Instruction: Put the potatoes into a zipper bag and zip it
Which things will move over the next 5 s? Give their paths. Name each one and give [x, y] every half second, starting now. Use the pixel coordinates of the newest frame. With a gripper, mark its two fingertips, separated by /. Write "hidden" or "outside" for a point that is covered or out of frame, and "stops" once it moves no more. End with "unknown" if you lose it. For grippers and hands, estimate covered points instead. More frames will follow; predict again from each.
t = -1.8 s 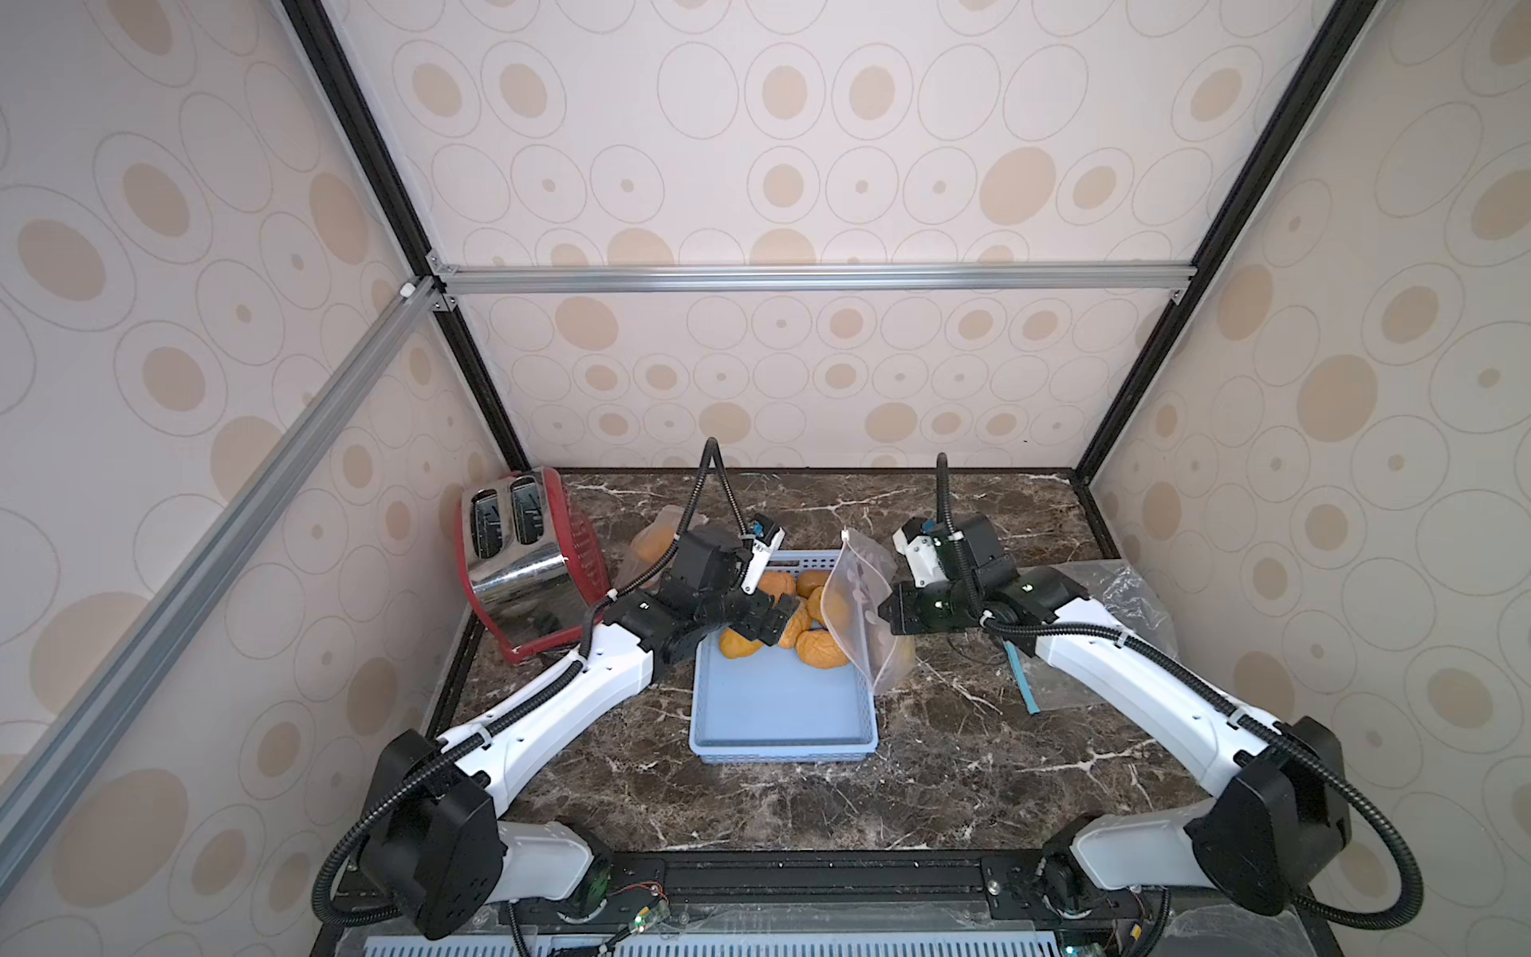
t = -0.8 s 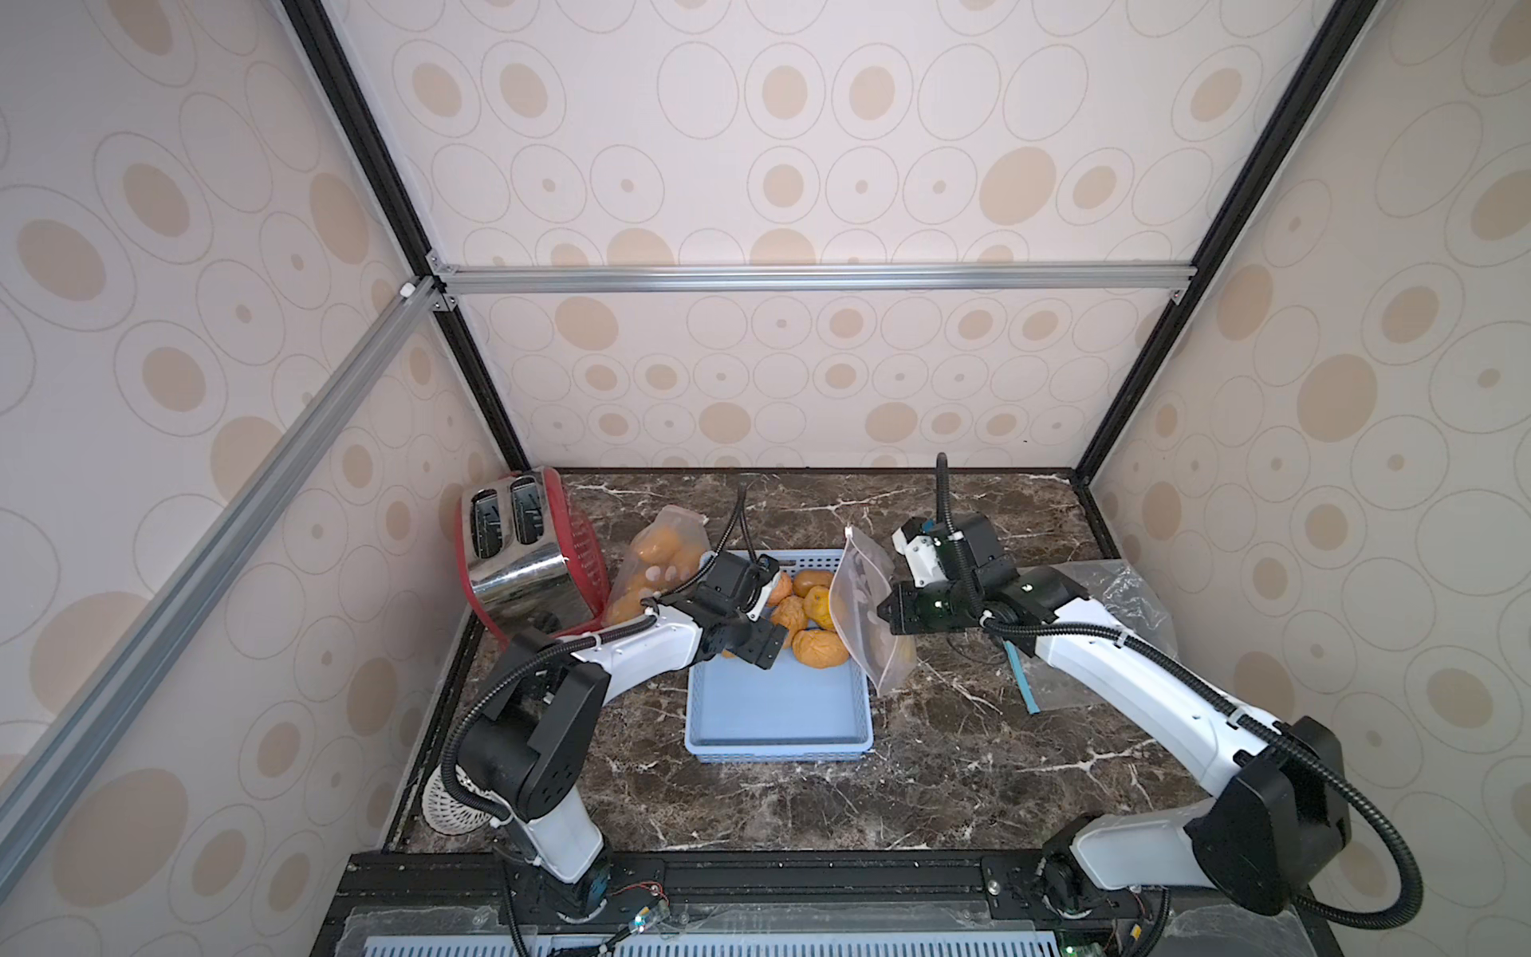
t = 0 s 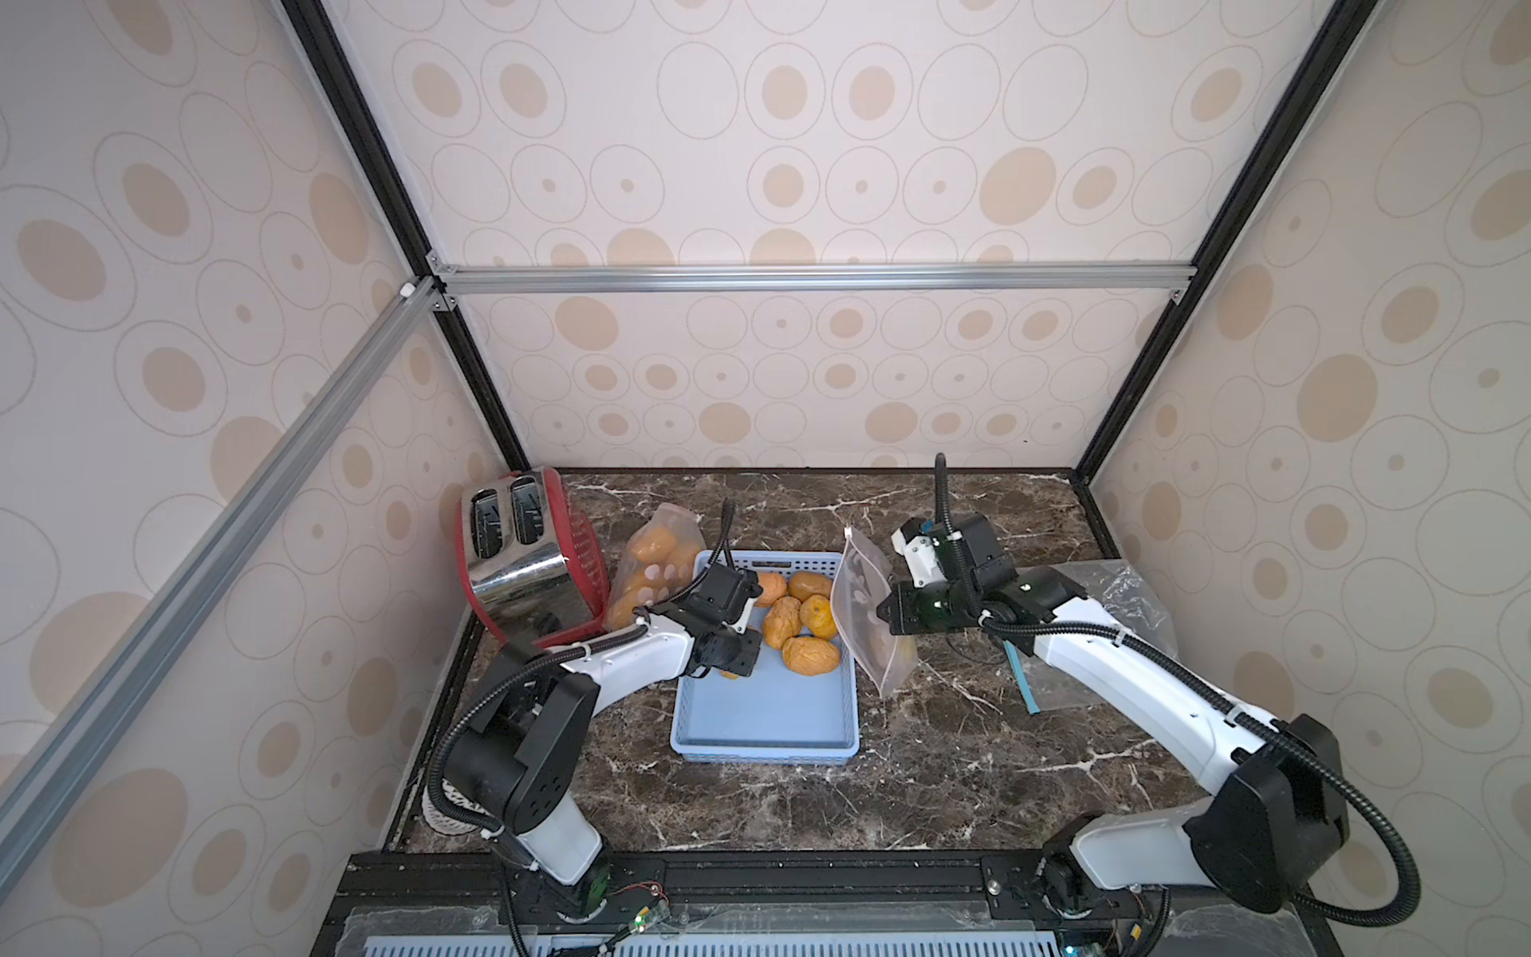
golden potato: [730, 658] [745, 622] [797, 607] [850, 594] [869, 601] [871, 612] [873, 622] [874, 615] stops
robot's left gripper: [730, 645]/[749, 651] [748, 602]/[767, 607] [850, 605]/[864, 613] [855, 596]/[874, 601] [844, 601]/[878, 607] [842, 560]/[882, 572] [772, 611]/[817, 625] [768, 629]/[811, 640] [770, 629]/[803, 635] [776, 653]/[806, 657] [789, 659]/[824, 666]

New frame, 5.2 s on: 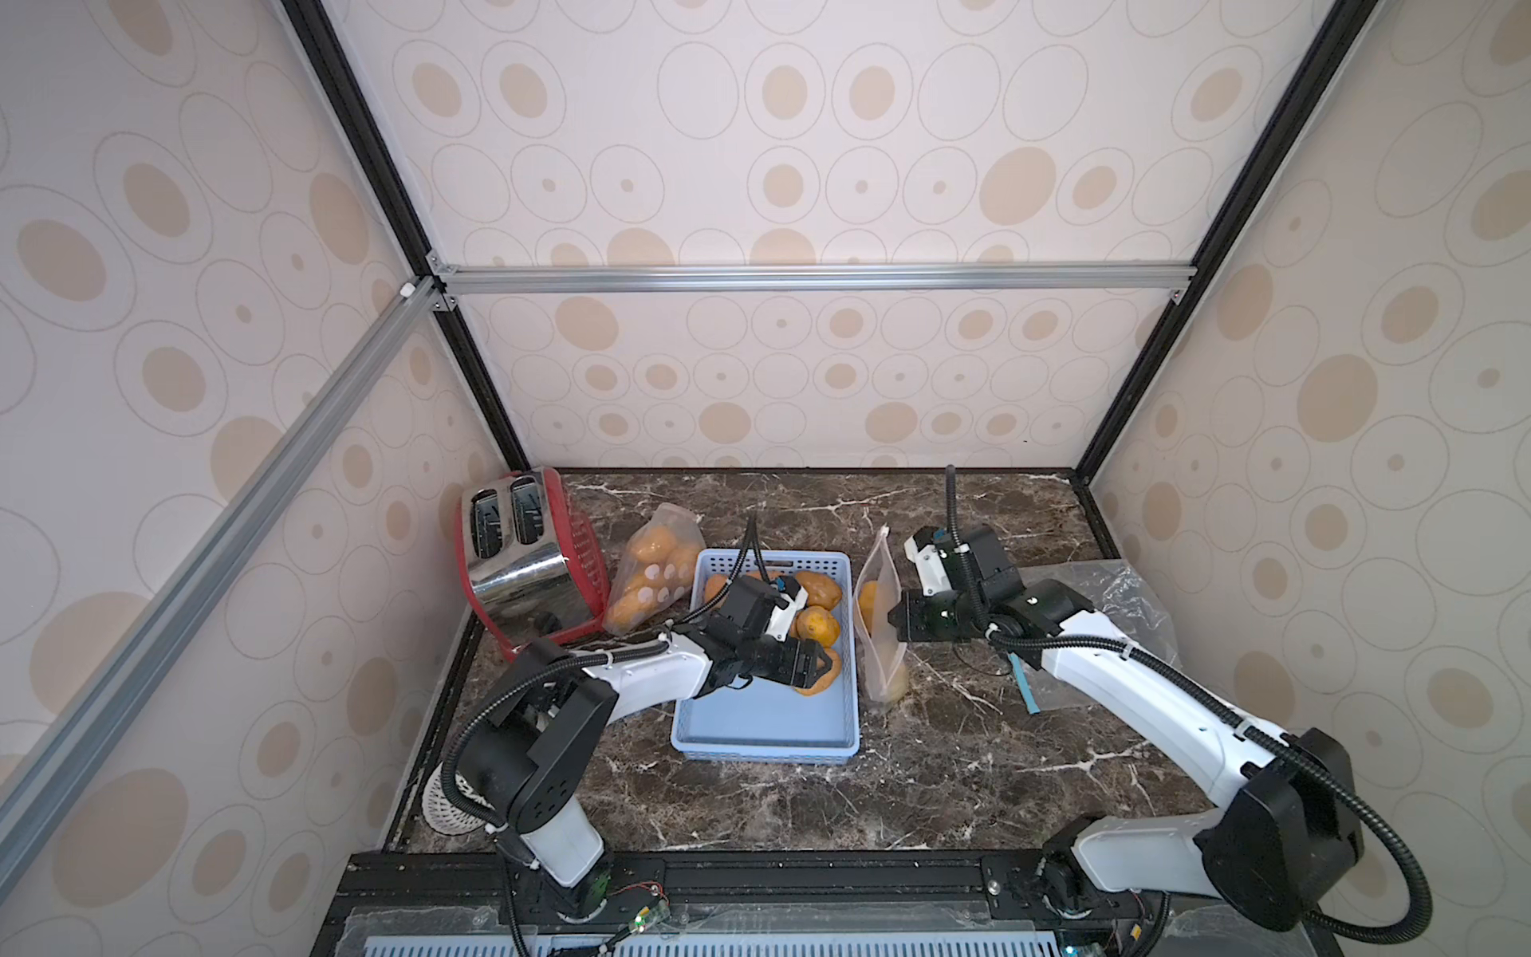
golden potato: [873, 605] [873, 605] [873, 605] [874, 606] [875, 607] [878, 615] [883, 653] [880, 660] stops
large orange-tan potato: [816, 672] [820, 675] [820, 671] [842, 624] [865, 577] [873, 586] [852, 601] [871, 579] [857, 604] stops
bright yellow potato: [816, 627] [820, 630] [821, 633] [822, 647] [823, 661] stops
robot's left gripper: [794, 657]/[830, 666] [806, 668]/[837, 677] [806, 668]/[831, 676] [807, 653]/[830, 661] [841, 577]/[863, 585] [855, 583]/[876, 586] [835, 598]/[858, 602] [847, 574]/[873, 581] [835, 593]/[862, 602] [838, 588]/[876, 603] [844, 574]/[882, 590]

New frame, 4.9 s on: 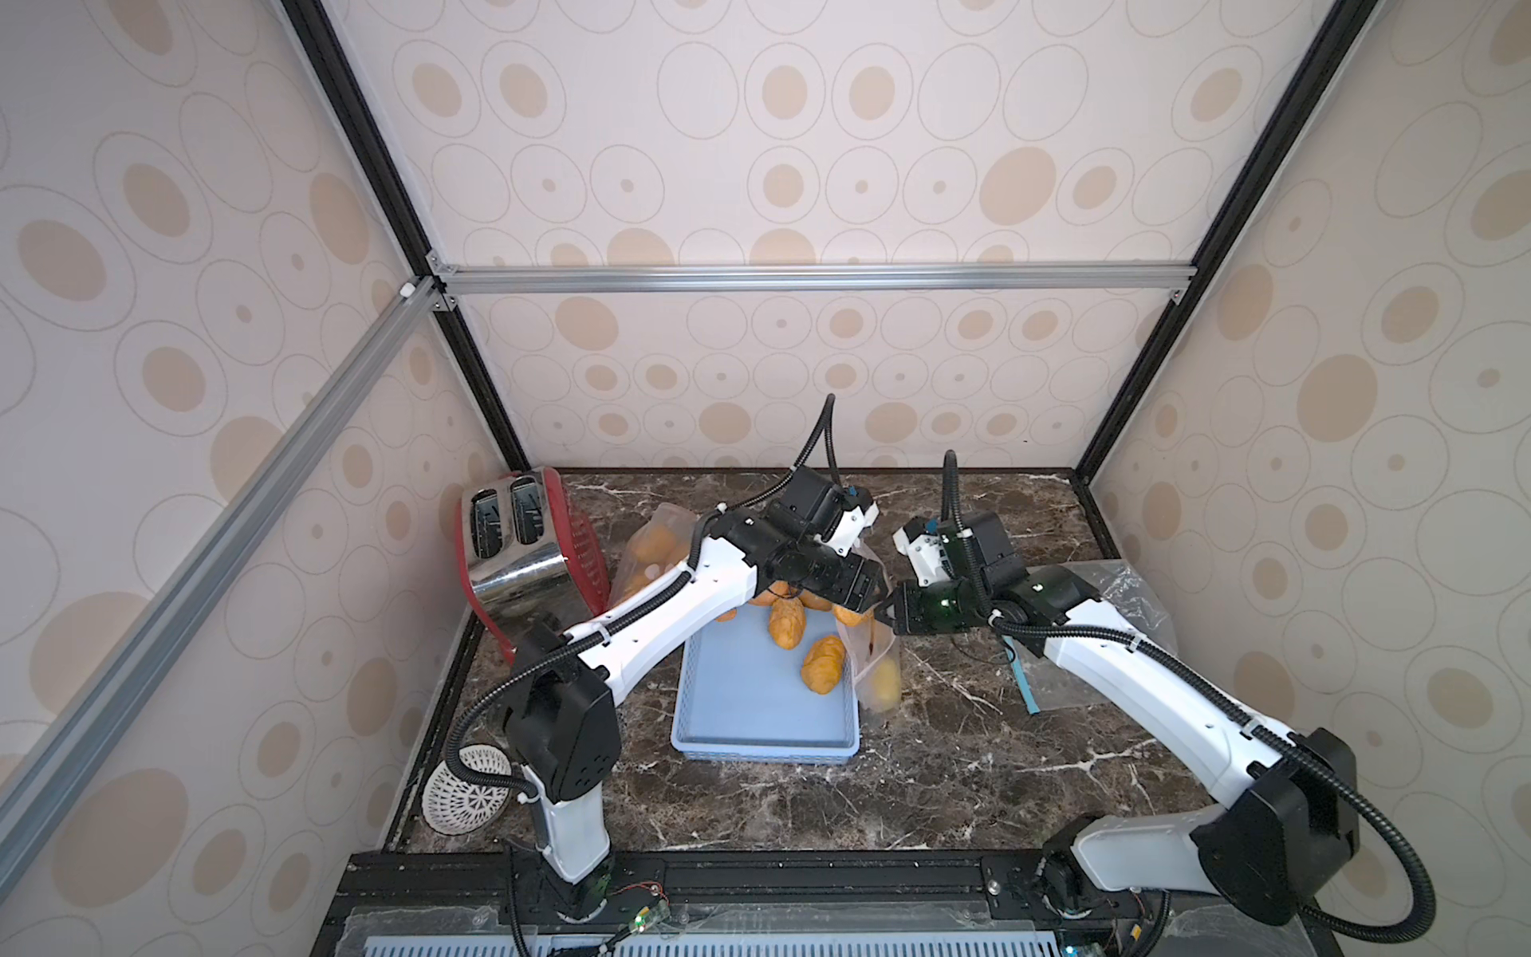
clear dotted zipper bag: [871, 629] [871, 627] [871, 627] [865, 623] [865, 622] [865, 621] [872, 621] [898, 602] [918, 595] [892, 610] [890, 610]
golden potato: [883, 672] [881, 672] [880, 672] [877, 668] [876, 668] [876, 668] [878, 670] [889, 654] [908, 648] [892, 668] [892, 668]
large orange-tan potato: [852, 603] [856, 599] [864, 600] [866, 599] [870, 608] [873, 612] [880, 609] [904, 590] [921, 588] [897, 605] [895, 605]
robot's left gripper: [845, 578]/[885, 595] [791, 583]/[810, 587] [824, 601]/[841, 604] [846, 590]/[864, 595] [853, 588]/[869, 593] [865, 605]/[879, 609] [793, 594]/[817, 601] [785, 642]/[815, 650] [799, 648]/[831, 657] [808, 657]/[841, 665] [812, 653]/[838, 659]
robot's right gripper: [876, 613]/[878, 613] [876, 611]/[878, 611] [875, 609]/[877, 609] [873, 599]/[875, 600] [874, 597]/[875, 597] [875, 598]/[877, 598] [889, 601]/[891, 601] [908, 580]/[910, 581] [933, 568]/[935, 568] [909, 592]/[911, 592] [904, 595]/[905, 595]

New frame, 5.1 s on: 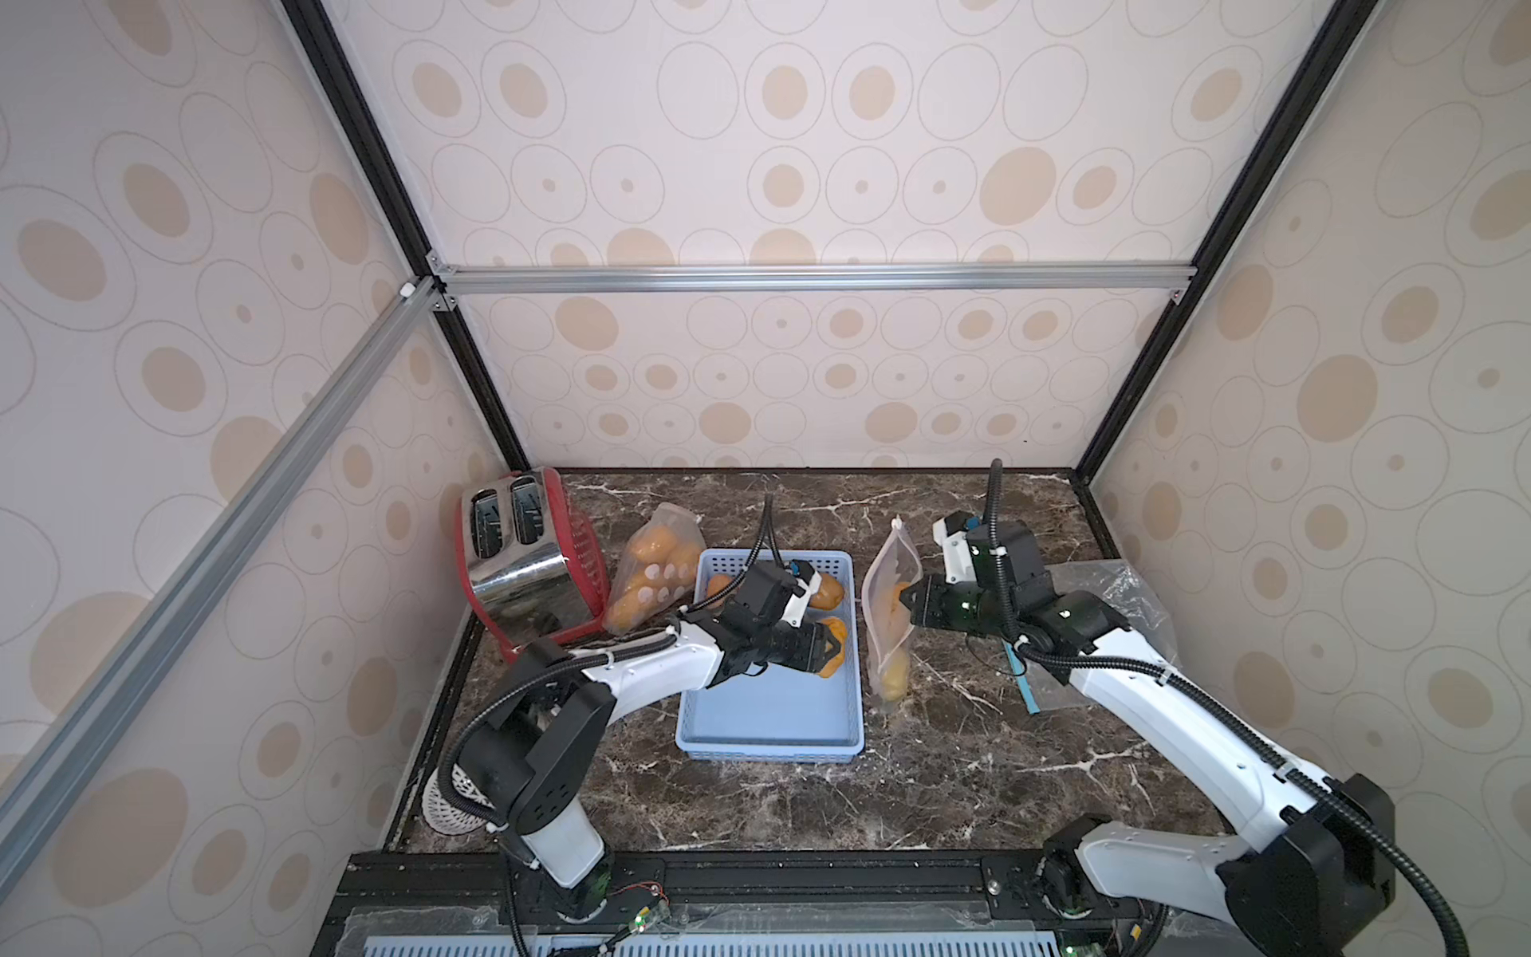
clear dotted zipper bag: [890, 610] [884, 614] [885, 620] [888, 622] [888, 629] [888, 627] [896, 633] [859, 638] [811, 643] [807, 676] [810, 686]
golden potato: [892, 668] [892, 668] [888, 672] [888, 677] [897, 682] [901, 680] [887, 613] [847, 617] [799, 635] [797, 679] [799, 691]
large orange-tan potato: [895, 605] [893, 607] [885, 620] [885, 622] [888, 639] [888, 643] [877, 629] [830, 639] [772, 655] [767, 700] [764, 712]
bright yellow potato: [828, 646] [851, 574] [880, 574] [885, 589] [883, 632] [895, 642] [905, 648] [867, 648] [818, 648] [814, 687] [816, 698]
robot's left gripper: [811, 642]/[838, 648] [829, 572]/[856, 580] [864, 570]/[889, 576] [868, 589]/[893, 595] [872, 616]/[903, 628] [865, 598]/[907, 617] [795, 519]/[837, 549] [806, 518]/[834, 574] [746, 570]/[770, 629] [761, 650]/[769, 694] [768, 662]/[772, 683]
robot's right gripper: [902, 595]/[904, 595] [894, 599]/[896, 599] [893, 600]/[894, 601] [893, 603]/[895, 603] [894, 600]/[896, 600] [898, 594]/[899, 594] [911, 607]/[912, 607] [915, 597]/[916, 595] [827, 606]/[827, 604] [821, 647]/[821, 645] [825, 651]/[824, 649]

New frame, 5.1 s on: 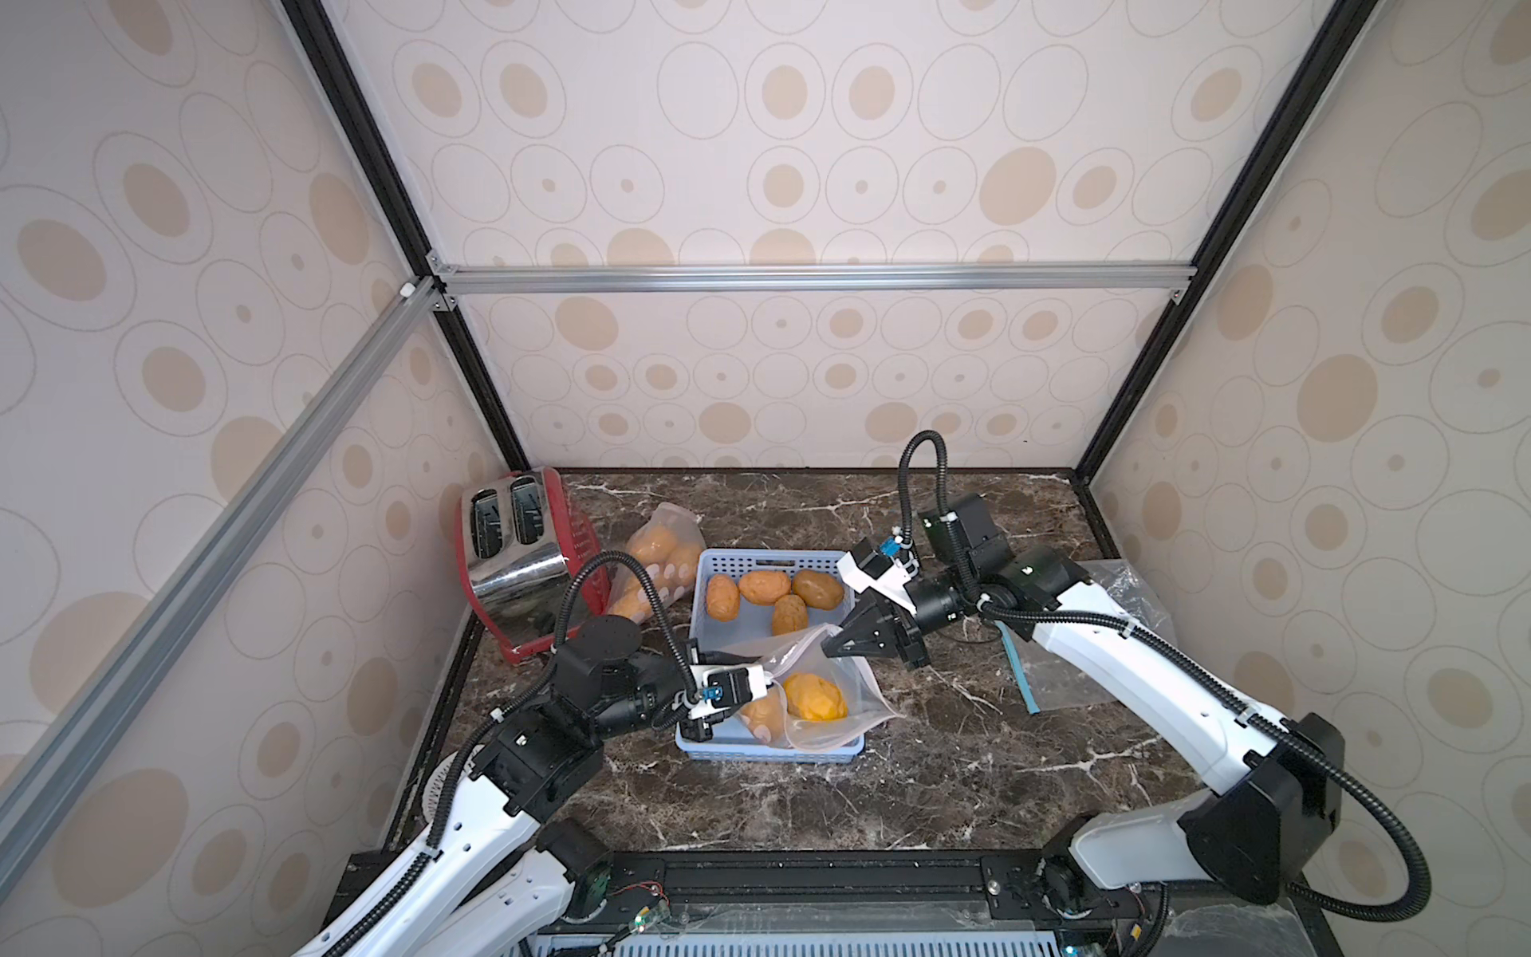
clear dotted zipper bag: [811, 687] [811, 687] [811, 687] [809, 689] [794, 674] [782, 671] [775, 680] [770, 679] [770, 681] [768, 670] [759, 651]
golden potato: [799, 691] [804, 689] [804, 691] [804, 691] [777, 669] [762, 663] [762, 672] [758, 672] [752, 677] [746, 663] [737, 646]
large orange-tan potato: [763, 713] [773, 713] [773, 713] [773, 713] [762, 700] [758, 699] [760, 708] [756, 707] [751, 710] [751, 701] [742, 687]
bright yellow potato: [816, 699] [820, 699] [820, 701] [820, 701] [810, 688] [806, 685] [807, 687] [801, 681] [796, 692] [794, 687] [786, 669]
robot's left gripper: [768, 662]/[772, 684] [766, 665]/[769, 685] [762, 659]/[768, 690] [762, 671]/[762, 673] [766, 608]/[767, 610] [768, 618]/[769, 620] [767, 621]/[768, 623] [766, 627]/[767, 628] [761, 631]/[762, 633] [731, 602]/[732, 604] [711, 583]/[712, 584]
robot's right gripper: [825, 651]/[824, 649] [826, 653]/[825, 651] [826, 654]/[826, 651] [826, 653]/[826, 651] [831, 626]/[837, 571] [779, 622]/[781, 591] [772, 621]/[773, 602] [773, 623]/[773, 616] [800, 646]/[800, 639] [825, 652]/[826, 645] [853, 651]/[855, 644]

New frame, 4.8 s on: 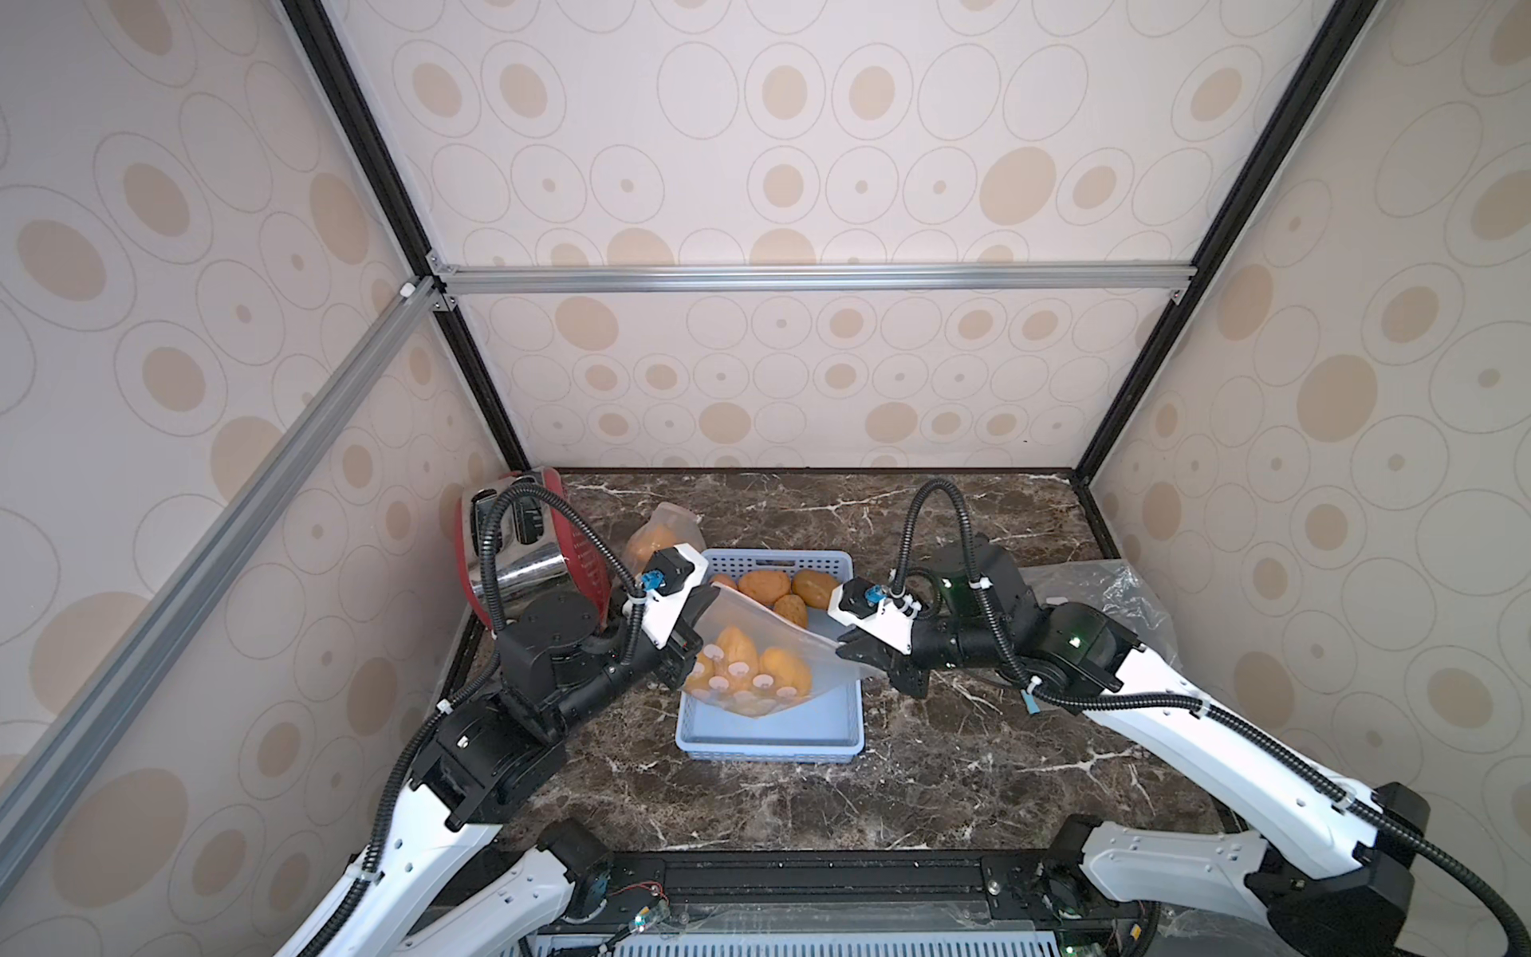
clear dotted zipper bag: [758, 653] [761, 649] [761, 639] [730, 533] [703, 433] hidden [636, 534] stops
golden potato: [737, 646] [737, 646] [733, 640] [705, 539] [670, 445] hidden hidden [615, 548] stops
large orange-tan potato: [742, 687] [744, 687] [740, 681] [701, 582] [674, 481] hidden [627, 524] stops
bright yellow potato: [785, 670] [787, 668] [783, 662] [752, 553] [719, 457] hidden [655, 543] stops
pale yellow potato: [703, 670] [703, 672] [699, 664] [666, 580] [675, 504] hidden hidden hidden hidden hidden hidden
robot's left gripper: [713, 585]/[714, 586] [707, 580]/[708, 581] [708, 576]/[709, 577] [689, 467]/[691, 468] [638, 317]/[640, 318] [592, 376]/[593, 376] [643, 534]/[645, 535] [600, 510]/[657, 514] [599, 577]/[660, 586] [602, 612]/[661, 622] [605, 613]/[663, 623]
robot's right gripper: [842, 651]/[844, 644] [871, 657]/[873, 650] [876, 660]/[880, 649] [882, 617]/[902, 589] [865, 631]/[884, 607] [858, 638]/[875, 615] [853, 645]/[869, 622] [869, 622]/[897, 602] [950, 589]/[991, 586] [981, 630]/[1021, 624] [1006, 643]/[1034, 636]

